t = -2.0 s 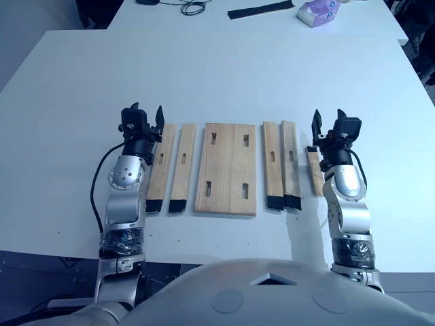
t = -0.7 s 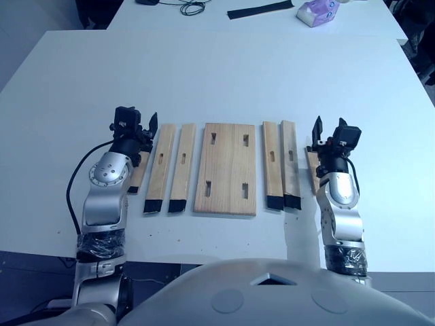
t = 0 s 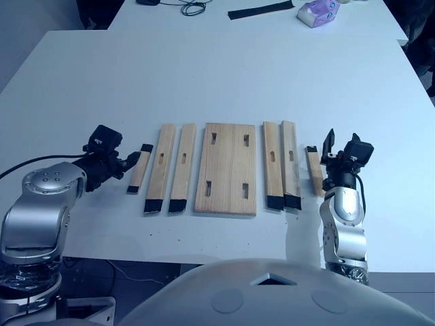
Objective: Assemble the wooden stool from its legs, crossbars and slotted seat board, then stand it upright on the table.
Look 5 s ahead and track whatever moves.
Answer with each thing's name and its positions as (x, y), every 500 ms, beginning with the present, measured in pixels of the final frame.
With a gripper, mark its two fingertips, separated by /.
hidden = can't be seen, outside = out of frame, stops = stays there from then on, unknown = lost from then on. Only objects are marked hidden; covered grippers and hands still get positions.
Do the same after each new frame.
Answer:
short wooden crossbar with two black ends: (140, 168) (140, 168) (140, 168) (140, 168) (141, 168) (143, 168) (131, 146) (133, 65) (241, 54) (276, 117) (282, 119)
left gripper: (119, 141)/(141, 152) (125, 165)/(145, 175) (131, 171)/(150, 180) (132, 169)/(150, 177) (129, 168)/(145, 175) (132, 170)/(146, 176) (120, 150)/(134, 154) (120, 73)/(136, 77) (230, 77)/(238, 87) (257, 128)/(264, 144) (262, 129)/(268, 146)
right gripper: (332, 128)/(354, 132) (334, 127)/(355, 131) (333, 127)/(355, 131) (332, 128)/(354, 132) (332, 130)/(354, 134) (332, 130)/(354, 134) (336, 127)/(358, 130) (347, 101)/(370, 102) (304, 90)/(315, 71) (294, 128)/(291, 102) (287, 129)/(283, 103)

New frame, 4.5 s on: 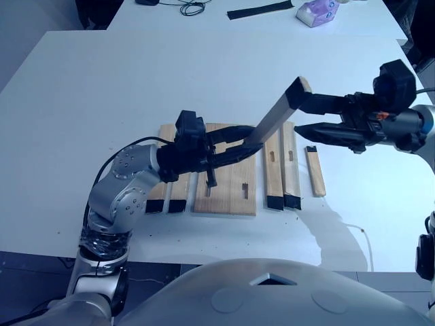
short wooden crossbar with two black ends: (276, 117) (282, 119) (288, 121) (287, 122) (285, 124) (298, 119) (309, 141) (305, 139) (302, 143) (299, 147) (296, 145)
left gripper: (257, 128)/(264, 144) (262, 129)/(268, 146) (267, 130)/(272, 149) (267, 131)/(272, 150) (265, 132)/(271, 150) (241, 133)/(246, 151) (226, 101)/(238, 114) (227, 105)/(239, 118) (228, 105)/(240, 118) (230, 104)/(241, 117) (232, 105)/(244, 118)
right gripper: (294, 128)/(291, 102) (287, 129)/(283, 103) (279, 130)/(274, 104) (278, 129)/(274, 110) (276, 131)/(273, 114) (287, 124)/(288, 109) (300, 144)/(302, 132) (296, 142)/(298, 130) (293, 147)/(295, 135) (290, 152)/(292, 140) (287, 147)/(287, 137)

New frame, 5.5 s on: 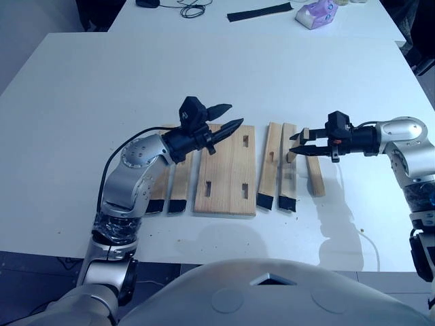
left gripper: (232, 105)/(244, 118) (232, 103)/(244, 116) (232, 101)/(244, 115) (232, 99)/(243, 112) (231, 98)/(243, 111) (230, 98)/(242, 111) (230, 99)/(242, 111) (230, 99)/(242, 111) (230, 99)/(242, 111) (225, 97)/(237, 108) (220, 95)/(233, 105)
right gripper: (288, 149)/(289, 138) (287, 160)/(289, 146) (283, 168)/(286, 152) (285, 159)/(290, 141) (287, 143)/(292, 120) (281, 122)/(290, 101) (278, 117)/(286, 97) (274, 113)/(282, 93) (271, 108)/(278, 90) (273, 145)/(278, 127) (275, 183)/(277, 164)

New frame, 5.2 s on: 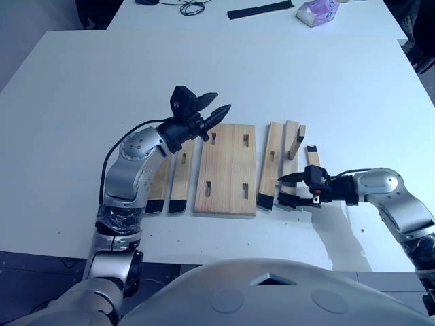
short wooden crossbar with two black ends: (296, 143) (299, 141) (301, 139) (302, 139) (302, 139) (301, 138) (307, 117) (323, 69) (338, 23) (335, 12) (326, 26)
pale slotted wooden leg: (290, 162) (290, 160) (290, 159) (290, 159) (290, 159) (291, 157) (295, 138) (290, 95) (291, 52) (277, 47) (260, 64)
left gripper: (218, 94)/(231, 104) (208, 98)/(222, 107) (201, 100)/(216, 109) (201, 100)/(215, 109) (202, 101)/(217, 109) (204, 99)/(218, 108) (193, 94)/(208, 101) (201, 85)/(214, 94) (229, 74)/(236, 84) (252, 66)/(256, 75) (262, 66)/(266, 75)
right gripper: (276, 198)/(277, 179) (289, 193)/(300, 173) (293, 183)/(312, 167) (287, 177)/(309, 167) (287, 180)/(307, 172) (289, 174)/(306, 168) (293, 155)/(310, 151) (298, 120)/(315, 112) (306, 90)/(318, 75) (301, 93)/(309, 74) (292, 110)/(298, 89)

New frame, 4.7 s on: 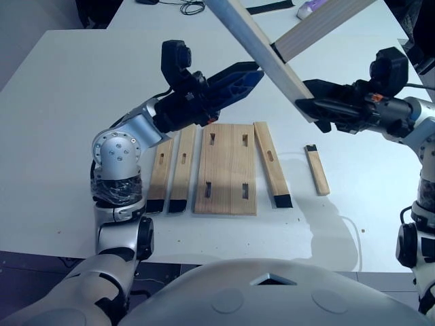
short wooden crossbar with two black ends: (329, 17) (325, 32) (320, 47) (314, 56) (263, 73) (235, 134) (224, 160) (224, 168) (222, 165) (222, 159) (214, 165)
pale slotted wooden leg: (265, 54) (256, 70) (248, 86) (244, 92) (204, 88) (186, 135) (175, 160) (174, 166) (171, 162) (168, 157) (162, 162)
left gripper: (260, 65)/(264, 73) (264, 67)/(268, 76) (268, 69)/(271, 79) (265, 71)/(268, 81) (225, 72)/(231, 88) (206, 123)/(211, 145) (197, 149)/(200, 172) (197, 156)/(199, 179) (195, 153)/(197, 176) (194, 147)/(195, 170) (188, 152)/(188, 175)
right gripper: (294, 102)/(302, 81) (290, 115)/(296, 94) (285, 128)/(289, 107) (286, 145)/(286, 118) (307, 153)/(312, 129) (312, 160)/(322, 139) (315, 162)/(326, 141) (311, 163)/(323, 142) (308, 165)/(321, 145) stops

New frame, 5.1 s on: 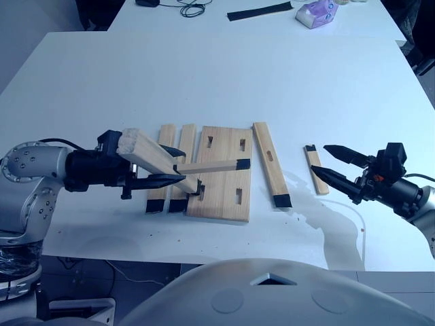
short wooden crossbar with two black ends: (212, 166) (215, 172) (220, 171) (220, 178) (219, 184) (225, 187) (233, 179) (234, 163) (233, 153) stops
pale slotted wooden leg: (160, 164) (163, 167) (166, 164) (167, 172) (169, 179) (176, 182) (185, 176) (190, 160) (190, 151) stops
slotted wooden seat board: (222, 173) (224, 173) (224, 174) (224, 174) (220, 177) (225, 174) (230, 168) (230, 158) (228, 151) stops
left gripper: (186, 154)/(186, 177) (188, 158)/(189, 181) (194, 156)/(192, 180) (193, 164)/(192, 187) (194, 170)/(193, 193) (201, 173)/(201, 196) (209, 167)/(209, 189) (208, 158)/(209, 179) (200, 155)/(203, 177) (187, 153)/(195, 173) (167, 160)/(181, 175)
right gripper: (311, 166)/(324, 146) (309, 166)/(322, 146) (307, 166)/(319, 145) (308, 164)/(321, 143) (307, 164)/(320, 144) (307, 164)/(320, 144) (305, 165)/(317, 144) (302, 165)/(314, 145) (301, 166)/(313, 145) (303, 167)/(315, 147) (306, 170)/(320, 151)

